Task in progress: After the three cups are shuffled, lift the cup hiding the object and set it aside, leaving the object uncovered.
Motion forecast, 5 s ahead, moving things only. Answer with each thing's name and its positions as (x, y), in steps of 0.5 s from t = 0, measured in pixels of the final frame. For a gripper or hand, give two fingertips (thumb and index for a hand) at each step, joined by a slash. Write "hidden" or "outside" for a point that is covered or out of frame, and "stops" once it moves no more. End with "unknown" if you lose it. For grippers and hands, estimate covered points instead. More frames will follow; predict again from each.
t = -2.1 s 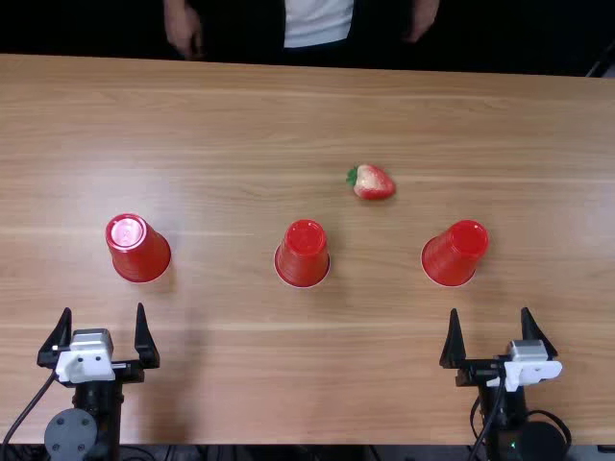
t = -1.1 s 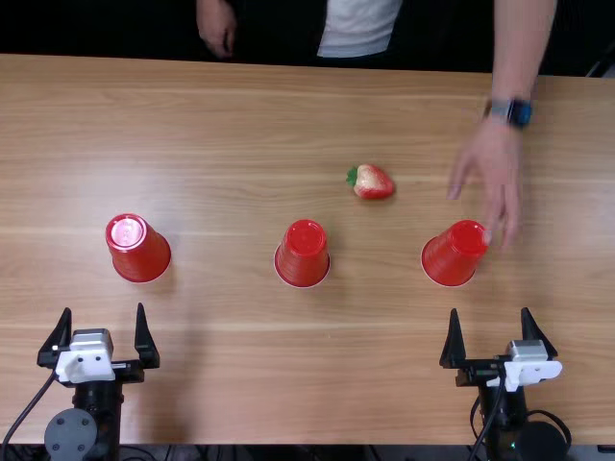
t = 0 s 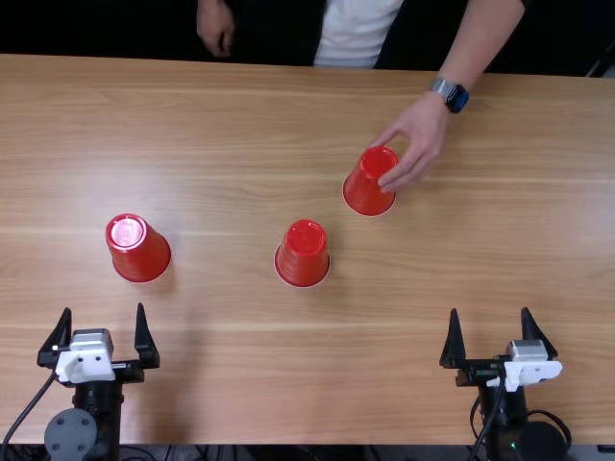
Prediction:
red plastic cup: (371, 181) (437, 246) (449, 262) (451, 264) (393, 247) (316, 243) (292, 261) stops
red plastic cup: (303, 254) (303, 254) (303, 254) (303, 256) (351, 276) (417, 274) (440, 251) (440, 251) (392, 236) (272, 201) (178, 216)
red plastic cup: (138, 249) (138, 249) (138, 249) (138, 249) (138, 249) (138, 249) (138, 249) (138, 249) (180, 265) (285, 305) (403, 283)
hand on the left: (227, 50)/(219, 55) (229, 45)/(224, 50) (229, 43)/(222, 50) (260, 132)/(266, 151) (320, 231)/(347, 258) (387, 234)/(419, 259) (353, 159)/(369, 178) (219, 130)/(208, 156) (190, 202)/(175, 245) (291, 252)/(287, 289) (389, 247)/(408, 274)
hand on the right: (370, 147)/(381, 183) (436, 214)/(466, 252) (448, 189)/(474, 214) (431, 174)/(444, 203) (401, 201)/(401, 227) (332, 190)/(319, 213) (342, 151)/(339, 179) (415, 142)/(425, 173) (382, 182)/(399, 217) (267, 156)/(265, 183) (182, 161)/(163, 189)

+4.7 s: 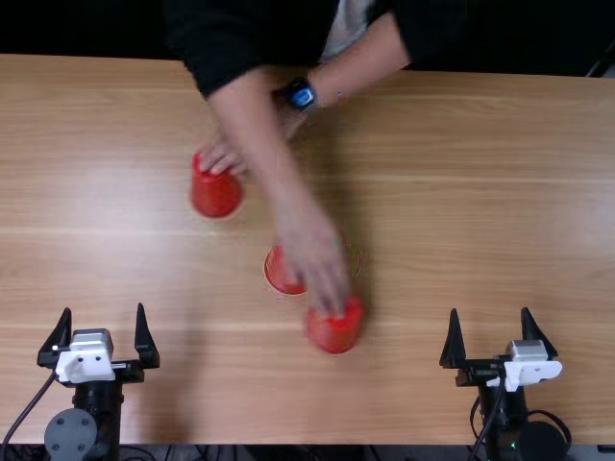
red plastic cup: (216, 184) (150, 239) (144, 241) stops
red plastic cup: (334, 324) (455, 253) stops
hand on the left: (338, 276)/(339, 310) (417, 217)/(448, 238) (272, 92)/(282, 108) (185, 30)/(182, 40) (195, 45)/(187, 50) (216, 52)/(208, 57) (217, 51)/(210, 57) (219, 53)/(212, 59) stops
hand on the right: (213, 144)/(202, 167) (168, 168)/(146, 199) (312, 90)/(310, 106) (390, 46)/(397, 52) (394, 49)/(398, 56) (408, 46)/(411, 53) (414, 45)/(417, 51) (411, 51)/(413, 58) stops
robot's left gripper: (72, 308)/(140, 304) (72, 308)/(140, 304) (72, 308)/(140, 304) (72, 308)/(140, 304) (72, 308)/(140, 304) (67, 307)/(141, 309) (31, 299)/(114, 295) (17, 295)/(105, 292) (24, 308)/(109, 306) (29, 303)/(113, 301) (29, 303)/(113, 301)
robot's right gripper: (454, 309)/(522, 306) (454, 309)/(522, 306) (454, 308)/(522, 306) (454, 309)/(521, 306) (454, 309)/(522, 306) (476, 308)/(552, 307) (491, 296)/(571, 294) (496, 287)/(576, 285) (479, 316)/(553, 314) (401, 288)/(466, 262) (318, 265)/(374, 229)

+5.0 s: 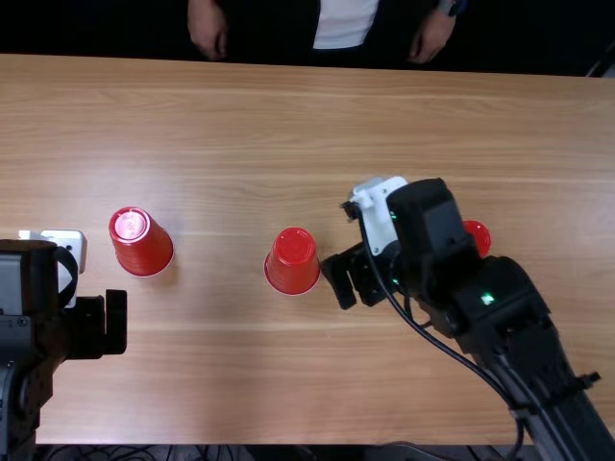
red plastic cup: (292, 261) (292, 261) (292, 261) (292, 261) (292, 261) (291, 248) (329, 248) (372, 283) (380, 315) (374, 317) (372, 318)
robot's left gripper: (29, 303)/(113, 301) (30, 305)/(113, 303) (31, 303)/(114, 301) (33, 305)/(115, 303) (34, 307)/(116, 305) (35, 308)/(116, 307) (35, 308)/(117, 307) (38, 314)/(119, 313) (34, 323)/(116, 321) stops
robot's right gripper: (318, 265)/(374, 229) (283, 261)/(335, 227) (264, 263)/(312, 231) (263, 266)/(307, 238) (271, 261)/(300, 243) (271, 250)/(301, 230) (315, 230)/(350, 211) (360, 295)/(394, 279) (368, 324)/(400, 310) (359, 317)/(400, 298) (372, 294)/(426, 274)

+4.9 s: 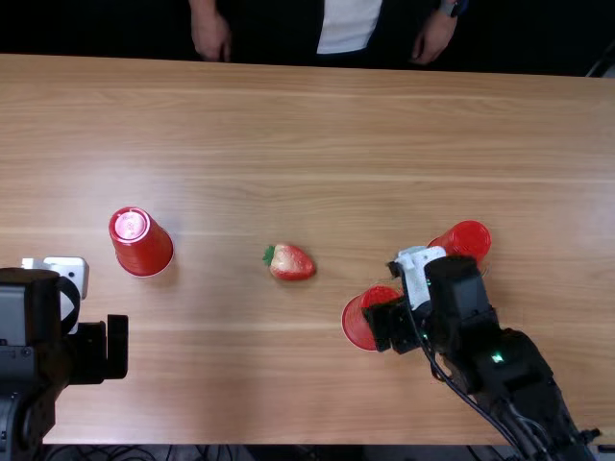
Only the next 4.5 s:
hand on the left: (227, 59)/(217, 61) (227, 59)/(217, 61) (238, 58)/(228, 61) (249, 57)/(240, 61) (262, 49)/(255, 56) (264, 46)/(258, 55) (248, 51)/(239, 56) (240, 56)/(229, 60) (232, 59)/(221, 61) (218, 59)/(208, 61)
hand on the right: (415, 57)/(416, 63) (416, 57)/(417, 62) (424, 59)/(426, 64) (433, 61)/(435, 66) (456, 66)/(461, 71) (454, 69)/(461, 72) (437, 66)/(443, 70) (433, 66)/(439, 70) (422, 65)/(425, 69) (407, 66)/(413, 70)
robot's left gripper: (32, 326)/(114, 324) (27, 328)/(111, 325) (33, 354)/(116, 352) (41, 377)/(120, 374) (49, 383)/(125, 378) (59, 338)/(132, 333) (79, 307)/(147, 305) (86, 306)/(153, 306) stops
robot's right gripper: (363, 307)/(412, 286) (406, 292)/(468, 276) (463, 315)/(535, 310) (460, 352)/(531, 347) (453, 377)/(522, 370) (465, 341)/(536, 339) (477, 305)/(551, 306) (461, 305)/(528, 307) stops

